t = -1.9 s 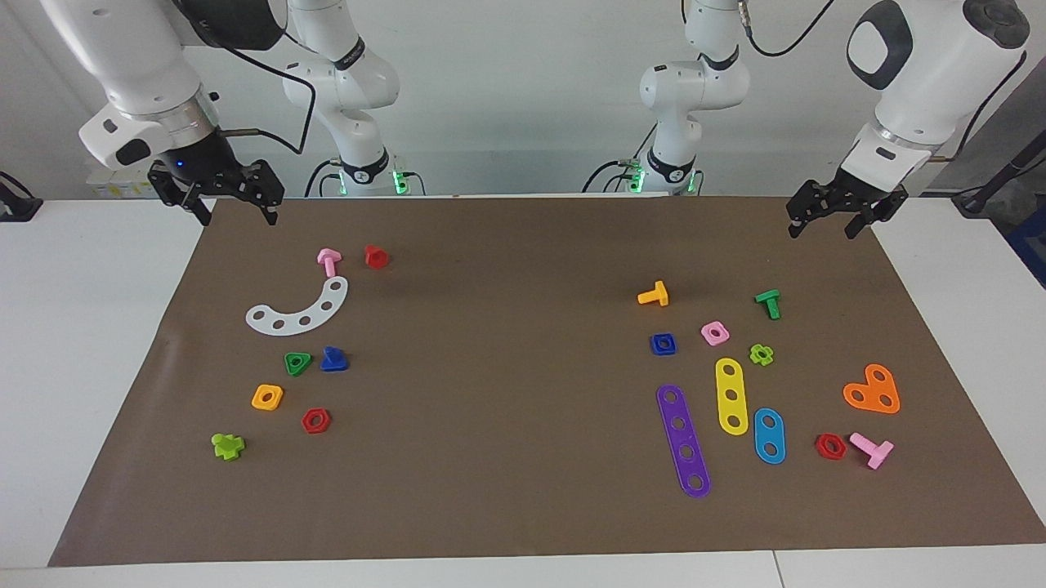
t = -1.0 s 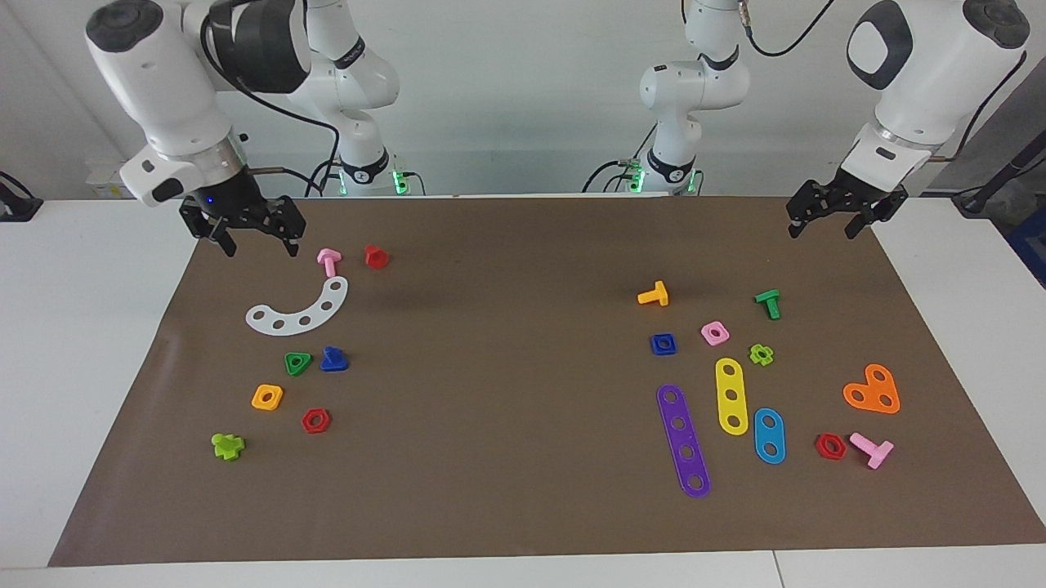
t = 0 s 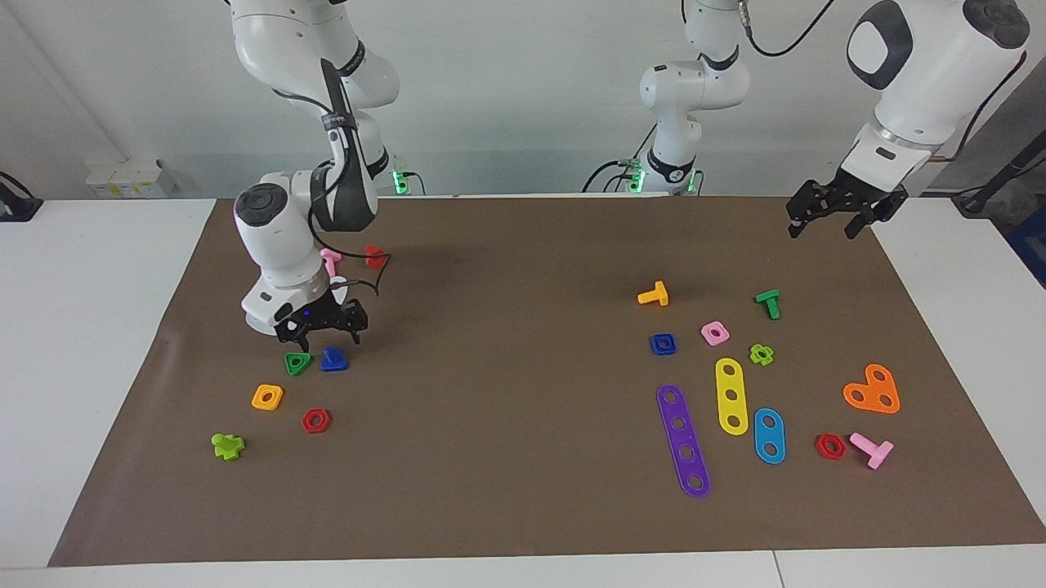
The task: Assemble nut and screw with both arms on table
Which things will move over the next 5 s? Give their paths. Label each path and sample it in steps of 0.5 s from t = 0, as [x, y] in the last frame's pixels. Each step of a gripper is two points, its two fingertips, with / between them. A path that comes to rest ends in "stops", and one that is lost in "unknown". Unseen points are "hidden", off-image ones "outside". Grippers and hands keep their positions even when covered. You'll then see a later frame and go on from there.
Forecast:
blue triangular-head screw: [333, 359] [333, 359] [333, 359] [333, 359] [347, 345] [463, 330] [531, 346] [554, 353] stops
robot's left gripper: [796, 233]/[849, 233] [796, 233]/[849, 233] [796, 233]/[849, 233] [796, 233]/[849, 233] [796, 233]/[849, 233] [796, 233]/[849, 233] [795, 232]/[848, 232] [794, 232]/[847, 232] [769, 241]/[819, 238] [705, 292]/[752, 288] [661, 329]/[699, 321]
robot's right gripper: [310, 354]/[356, 346] [311, 360]/[347, 353] [321, 362]/[340, 359] [326, 362]/[336, 360] [332, 347]/[343, 346] [458, 330]/[469, 330] [528, 346]/[538, 346] [552, 354]/[561, 354] [533, 356]/[573, 359] [420, 337]/[472, 348] [307, 294]/[360, 305]

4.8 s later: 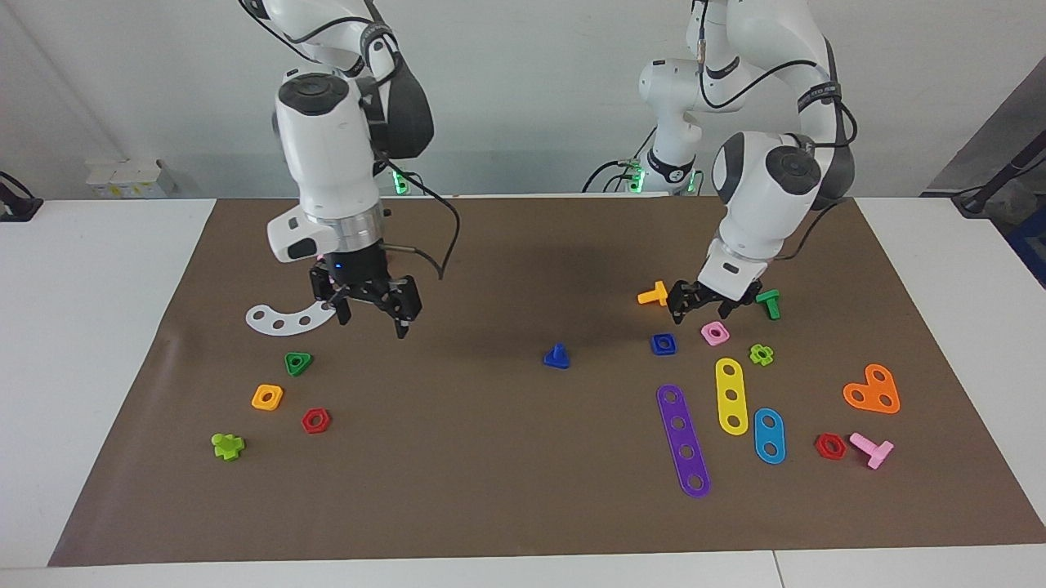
blue square nut: [662, 343] [662, 343] [662, 343] [662, 343] [662, 343] [663, 344] [634, 341] [601, 340] [574, 341] [563, 343] [561, 343]
robot's left gripper: [674, 322]/[715, 316] [648, 343]/[681, 334] [651, 351]/[682, 343] [652, 349]/[678, 343] [653, 348]/[676, 343] [655, 347]/[675, 344] [644, 346]/[665, 343] [576, 340]/[598, 336] [553, 343]/[575, 340] stops
robot's right gripper: [332, 314]/[385, 326] [278, 254]/[332, 263] [229, 233]/[286, 237] [212, 220]/[271, 222] [213, 225]/[272, 227] stops

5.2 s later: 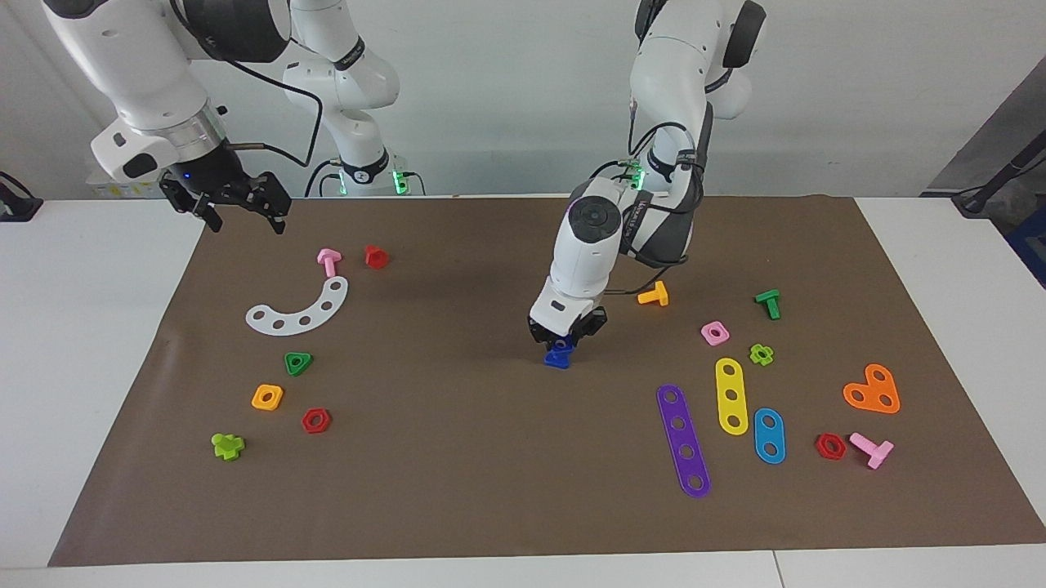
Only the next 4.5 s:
robot's left gripper: [549, 346]/[571, 343] [548, 347]/[570, 344] [547, 350]/[568, 347] [547, 352]/[568, 349] [537, 352]/[579, 346] [584, 362]/[629, 350] [723, 315]/[773, 309] [777, 268]/[827, 265] [781, 248]/[834, 246] [781, 244]/[836, 246]

